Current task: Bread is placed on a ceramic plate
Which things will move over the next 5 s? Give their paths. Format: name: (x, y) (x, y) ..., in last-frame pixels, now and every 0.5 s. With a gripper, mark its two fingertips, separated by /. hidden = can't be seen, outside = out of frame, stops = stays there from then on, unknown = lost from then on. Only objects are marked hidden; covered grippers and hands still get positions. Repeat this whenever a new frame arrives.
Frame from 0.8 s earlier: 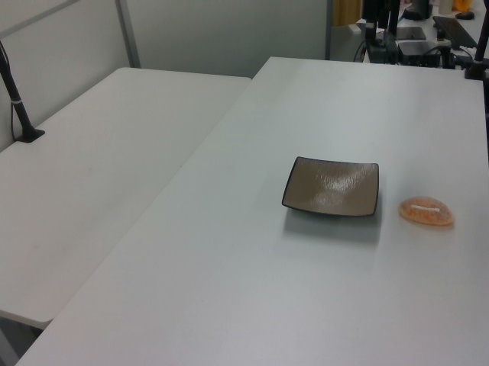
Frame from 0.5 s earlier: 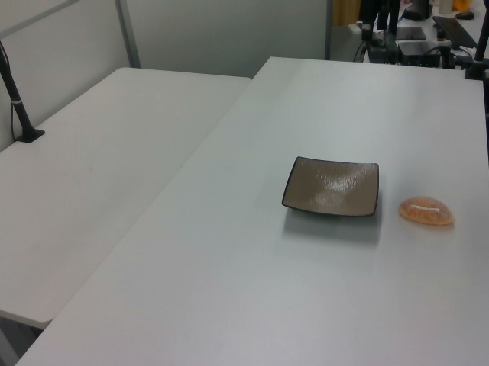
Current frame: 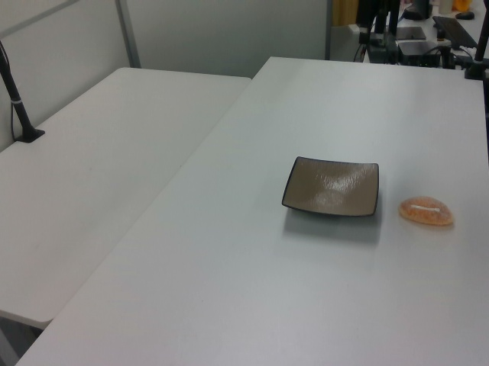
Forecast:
oval bread roll: (426, 211) (426, 211) (426, 211) (426, 211) (426, 211) (426, 211) (426, 211) (424, 199) (403, 168) (370, 155) (339, 172)
gripper: (379, 35)/(364, 45) (401, 68)/(391, 81) (423, 116)/(420, 133) (426, 153)/(427, 173) (422, 178)/(424, 198) (415, 191)/(417, 212) (417, 204)/(418, 214) (417, 202)/(417, 207) (401, 161)/(401, 165) (361, 141)/(360, 145) (332, 164)/(329, 170)

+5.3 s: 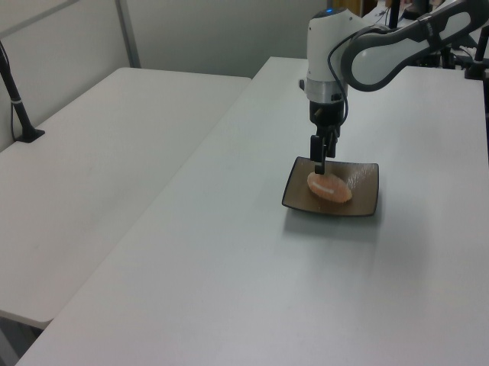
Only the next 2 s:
gripper: (331, 159)/(321, 173) (329, 149)/(318, 165) (357, 99)/(347, 115) (387, 56)/(376, 72) (385, 63)/(375, 80)

